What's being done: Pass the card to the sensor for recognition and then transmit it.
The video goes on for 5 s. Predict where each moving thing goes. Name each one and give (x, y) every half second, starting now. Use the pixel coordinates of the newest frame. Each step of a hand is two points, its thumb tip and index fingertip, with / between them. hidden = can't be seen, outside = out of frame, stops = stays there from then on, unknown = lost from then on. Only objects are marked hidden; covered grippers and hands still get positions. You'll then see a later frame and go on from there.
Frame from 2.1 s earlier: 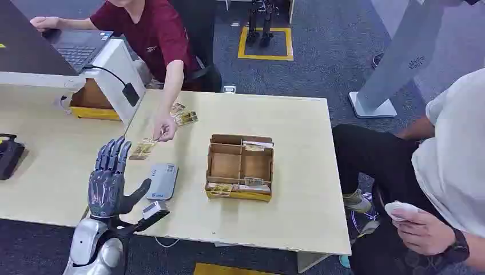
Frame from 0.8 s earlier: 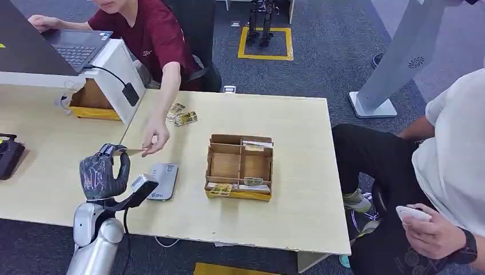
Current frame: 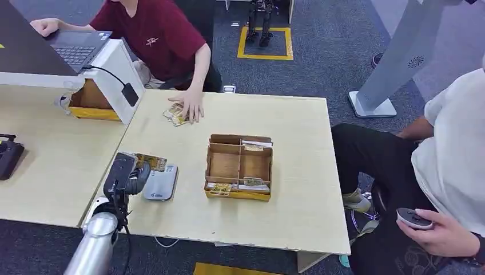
gold card: (150, 162) (149, 168) (149, 174) (148, 177) (148, 179) (148, 181) (149, 182) (134, 153) (107, 118) (102, 101) (118, 95)
white handheld controller: (415, 219) (409, 227) (404, 235) (399, 235) (394, 232) (397, 228) (408, 221) (423, 211) (384, 198) (367, 194) (378, 196)
robot hand: (146, 163)/(139, 157) (145, 169)/(139, 162) (144, 174)/(139, 168) (143, 178)/(138, 171) (144, 180)/(137, 172) (143, 182)/(137, 173) (144, 182)/(138, 173) (130, 157)/(121, 151) (102, 122)/(98, 117) (96, 107)/(87, 100) (113, 109)/(79, 95)
human hand (maroon shirt) on the right: (169, 100)/(183, 118) (170, 106)/(179, 121) (172, 113)/(176, 123) (173, 116)/(176, 125) (174, 116)/(178, 126) (175, 118)/(180, 126) (175, 118)/(180, 126) (172, 112)/(176, 121) (151, 92)/(152, 103) (116, 83)/(121, 102) (127, 86)/(129, 97)
human hand with wristwatch: (417, 211)/(397, 221) (410, 219)/(392, 230) (403, 228)/(387, 239) (397, 227)/(382, 239) (392, 224)/(378, 237) (395, 220)/(381, 233) (411, 214)/(390, 226) (421, 200)/(407, 211) (376, 195)/(366, 202) (365, 183)/(353, 195) (378, 185)/(363, 196)

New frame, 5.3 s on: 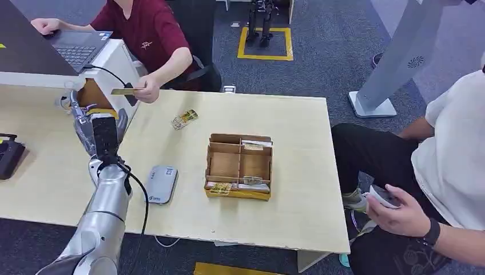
gold card: (127, 91) (148, 100) (169, 109) (181, 114) stops
gold card: (221, 190) (221, 190) (221, 190) (221, 190) (221, 190) (221, 190) (221, 190) (221, 189) (221, 188) (221, 188) (217, 180)
white handheld controller: (385, 198) hidden hidden (416, 167) (397, 167) (383, 173) (377, 173) (375, 174) (373, 176) (372, 178) (383, 151)
robot hand: (123, 110)/(74, 92) (150, 152)/(113, 124) (178, 194)/(153, 156) (210, 233)/(206, 195) (229, 228)/(232, 189) (229, 217)/(232, 178) (226, 213)/(228, 174) (224, 209)/(224, 177) (222, 204)/(220, 181) (220, 200)/(217, 185) (213, 186)/(211, 176)
human hand (maroon shirt) on the right: (134, 88)/(134, 94) (153, 97)/(156, 104) (173, 106)/(177, 113) (184, 110)/(189, 117) (176, 109)/(180, 117) stops
human hand with wristwatch: (386, 186)/(368, 197) (401, 181)/(389, 192) (415, 175)/(409, 187) (415, 164)/(412, 176) (388, 161)/(387, 173) (373, 167)/(373, 179) (367, 167)/(368, 179) (365, 169)/(366, 180) (365, 172)/(365, 181) (364, 174)/(363, 183) (374, 147)/(371, 157)

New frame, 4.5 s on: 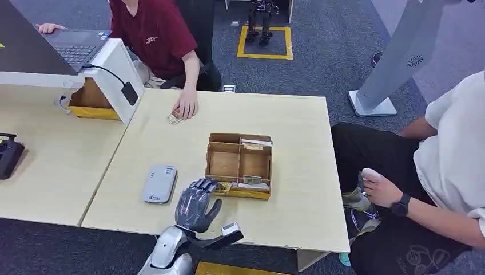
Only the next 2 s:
gold card: (221, 188) (217, 180) (211, 158) (199, 108) (189, 95)
white handheld controller: (372, 178) (383, 151) (384, 129) (352, 128) (348, 134)
robot hand: (220, 200)/(217, 185) (213, 186)/(211, 176) (206, 158)/(205, 152) (195, 107)/(195, 100) (185, 93)/(183, 86)
human hand (maroon shirt) on the right: (173, 109)/(180, 118) (172, 109)/(180, 118) (172, 107)/(180, 115) (176, 87)/(184, 93) (180, 86)/(195, 96)
human hand with wristwatch: (364, 174)/(363, 183) (374, 147)/(371, 157) (373, 126)/(370, 136) (342, 127)/(340, 137) (336, 133)/(336, 142)

